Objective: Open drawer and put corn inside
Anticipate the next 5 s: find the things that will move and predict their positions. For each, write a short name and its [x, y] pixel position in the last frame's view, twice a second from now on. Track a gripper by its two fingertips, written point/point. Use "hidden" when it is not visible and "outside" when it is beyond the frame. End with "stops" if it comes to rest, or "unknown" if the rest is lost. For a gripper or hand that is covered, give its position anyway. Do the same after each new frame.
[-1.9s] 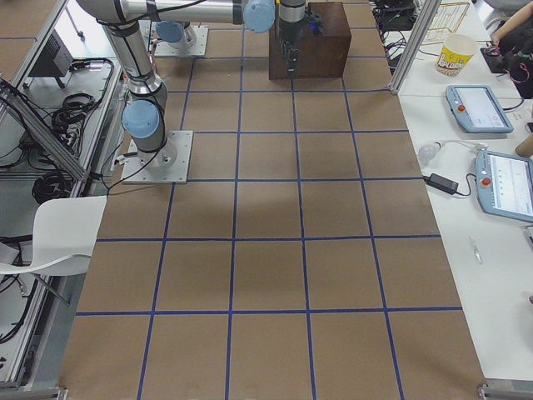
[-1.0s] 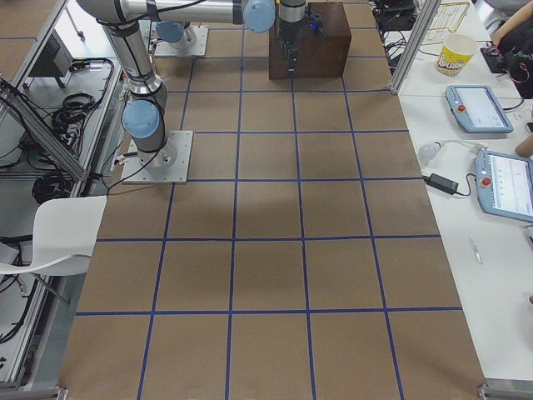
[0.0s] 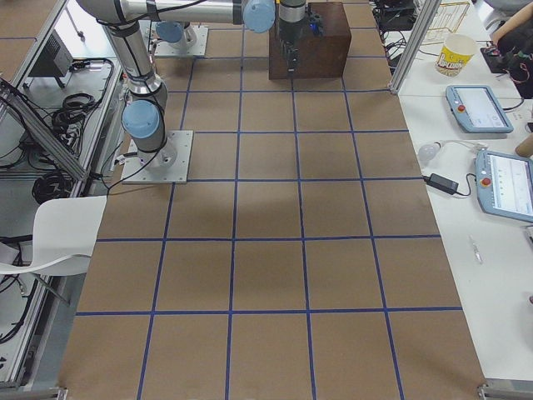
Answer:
robot's left gripper: outside/[278, 6] outside/[281, 2] outside outside outside [293, 1]/[294, 5] [290, 8]/[292, 12] [291, 12]/[293, 15] [292, 15]/[293, 18] [292, 18]/[293, 21] [291, 20]/[293, 22]

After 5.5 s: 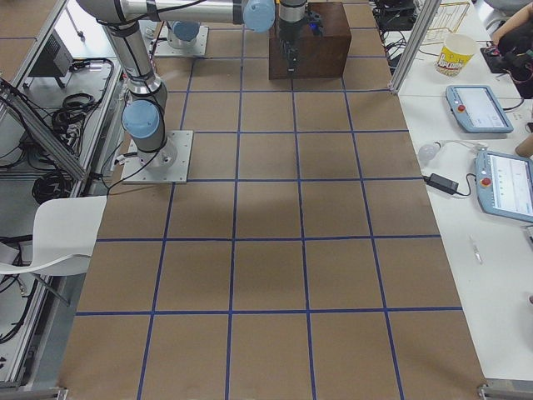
robot's left gripper: [292, 21]/[294, 23] [295, 20]/[296, 23] [296, 20]/[297, 22] [296, 18]/[297, 21] [297, 18]/[297, 21] [298, 17]/[298, 20] [299, 16]/[298, 19] [298, 16]/[297, 19] [297, 14]/[295, 17] [298, 10]/[296, 13] [297, 8]/[295, 10]

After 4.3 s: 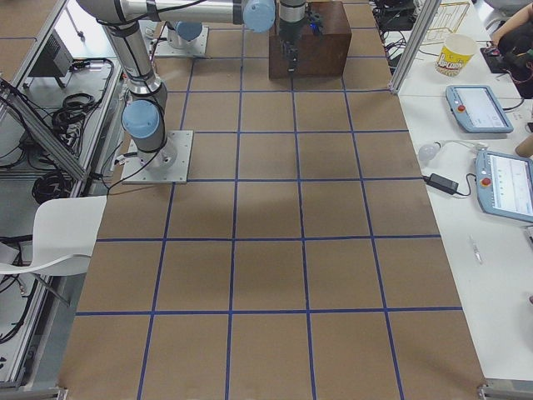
robot's left gripper: [297, 13]/[295, 16] [298, 8]/[296, 11] [297, 7]/[295, 10] [298, 5]/[295, 8] [297, 2]/[294, 5] outside outside outside outside/[283, 5] [276, 5]/[283, 11] [275, 8]/[282, 14]

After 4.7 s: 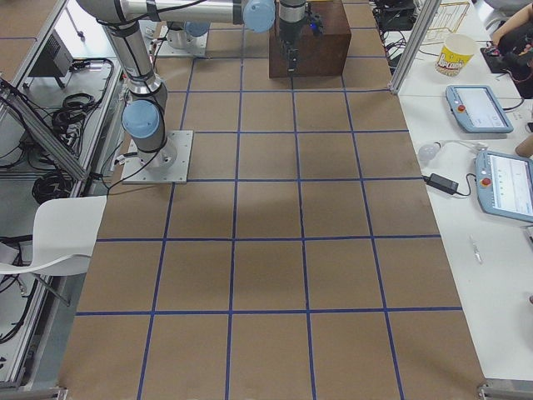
robot's left gripper: [276, 7]/[283, 13] [274, 9]/[280, 14] [275, 10]/[278, 13] [277, 2]/[279, 5] outside outside outside [295, 4]/[294, 5] [294, 13]/[294, 14] [295, 10]/[294, 14] outside/[299, 4]

